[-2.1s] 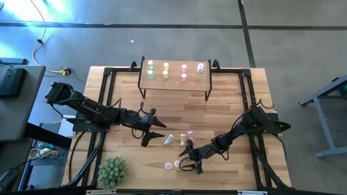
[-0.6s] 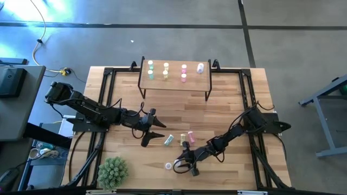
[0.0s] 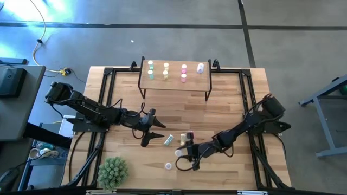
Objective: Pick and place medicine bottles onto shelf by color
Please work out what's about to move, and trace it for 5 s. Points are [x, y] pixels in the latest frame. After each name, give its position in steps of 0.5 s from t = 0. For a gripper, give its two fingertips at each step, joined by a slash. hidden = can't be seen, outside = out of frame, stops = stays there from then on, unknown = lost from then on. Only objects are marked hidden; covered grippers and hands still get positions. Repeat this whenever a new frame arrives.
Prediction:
white medicine bottle: [178, 153] [187, 123] [204, 85] [202, 81] [201, 78] [201, 78] [200, 78] [200, 78] [201, 78] stops
robot's right gripper: [178, 156]/[177, 151] [184, 125]/[186, 119] [200, 86]/[205, 83] [198, 84]/[202, 81] [198, 81]/[202, 79] [198, 82]/[202, 79] [198, 82]/[202, 79] [197, 82]/[202, 79] [197, 82]/[203, 79] [199, 80]/[205, 77] [199, 83]/[203, 79]

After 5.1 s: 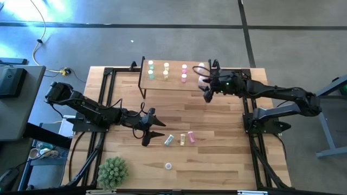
robot's left gripper: [166, 127]/[165, 135] [166, 127]/[165, 135] [166, 127]/[165, 135] [166, 127]/[165, 135] [165, 129]/[164, 137] [164, 133]/[162, 142] [163, 134]/[162, 142] [163, 133]/[162, 141] [161, 132]/[162, 140] [167, 133]/[168, 141] [166, 136]/[168, 144]
robot's right gripper: [199, 86]/[203, 81] [199, 89]/[203, 84] [198, 87]/[202, 82] [198, 87]/[202, 81] [196, 113]/[197, 106] [194, 132]/[196, 126] [189, 137]/[190, 129] [195, 131]/[200, 125] [194, 135]/[198, 129] [193, 130]/[197, 124] [193, 129]/[197, 123]

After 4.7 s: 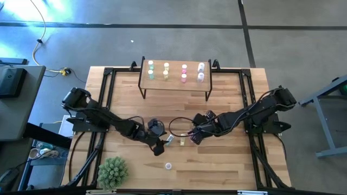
teal medicine bottle: [169, 140] [169, 140] [169, 140] [169, 139] [170, 139] [170, 139] [171, 133] [170, 130] [169, 130] stops
robot's left gripper: [167, 134]/[169, 141] [166, 136]/[168, 143] [168, 138]/[171, 144] [167, 138]/[169, 144] [167, 139]/[168, 142] [169, 139]/[169, 143] [170, 133]/[171, 137] [173, 129]/[173, 133] [171, 128]/[170, 132] stops
robot's right gripper: [193, 129]/[197, 123] [193, 129]/[197, 123] [193, 129]/[197, 123] [193, 129]/[197, 123] [193, 129]/[197, 123] [189, 129]/[192, 121] [189, 123]/[191, 115] [184, 113]/[186, 104] [180, 125]/[178, 116] [172, 129]/[170, 120] [170, 129]/[168, 120]

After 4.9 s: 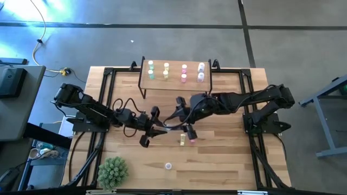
teal medicine bottle: [167, 128] [169, 125] [169, 125] [169, 124] [170, 123] [170, 122] [171, 114] [171, 100] [172, 89] [170, 100] [165, 107]
robot's left gripper: [169, 128]/[168, 132] [169, 126]/[168, 130] [169, 126]/[168, 130] [170, 124]/[169, 128] [170, 122]/[169, 126] [171, 120]/[170, 127] [170, 114]/[170, 123] [157, 103]/[159, 111] [152, 100]/[154, 107] [152, 102]/[154, 109] [156, 106]/[157, 113]
robot's right gripper: [171, 130]/[169, 121] [167, 130]/[165, 121] [169, 130]/[167, 121] [169, 128]/[167, 122] [168, 127]/[167, 122] [169, 125]/[168, 121] [170, 119]/[170, 114] [169, 102]/[170, 98] [171, 86]/[172, 82] [168, 103]/[168, 100] [162, 109]/[162, 105]

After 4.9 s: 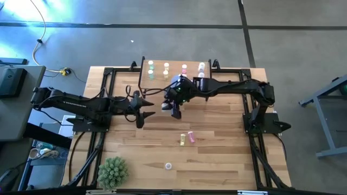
teal medicine bottle: [165, 107] [164, 106] [163, 105] [162, 105] [161, 104] [158, 102] [156, 102] stops
robot's left gripper: [154, 105]/[155, 112] [159, 105]/[161, 112] [160, 103]/[162, 110] [161, 105]/[161, 108] [161, 105]/[161, 108] [160, 104]/[161, 107] [158, 102]/[158, 105] [158, 105]/[158, 108] stops
robot's right gripper: [163, 109]/[163, 105] [162, 108]/[161, 104] [159, 108]/[159, 104] [159, 108]/[159, 104] [159, 108]/[159, 104] [162, 103]/[161, 95] [172, 109]/[171, 101] [163, 110]/[163, 102] [161, 108]/[161, 100] [156, 109]/[156, 100] [155, 108]/[155, 101]

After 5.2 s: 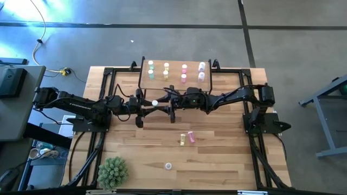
teal medicine bottle: [155, 103] [155, 104] [155, 104] [156, 105] [157, 104] [157, 106] [157, 109] [156, 113] stops
robot's left gripper: [158, 105]/[158, 108] [158, 105]/[158, 108] [158, 104]/[158, 108] [157, 103]/[158, 110] [157, 102]/[158, 109] [153, 100]/[154, 108] [150, 104]/[150, 112] [154, 110]/[153, 117] stops
robot's right gripper: [154, 107]/[155, 102] [152, 109]/[152, 105] [152, 109]/[152, 105] [153, 109]/[153, 106] [156, 107]/[156, 104] [157, 109]/[158, 105] [153, 114]/[154, 111] [151, 117]/[151, 113] stops

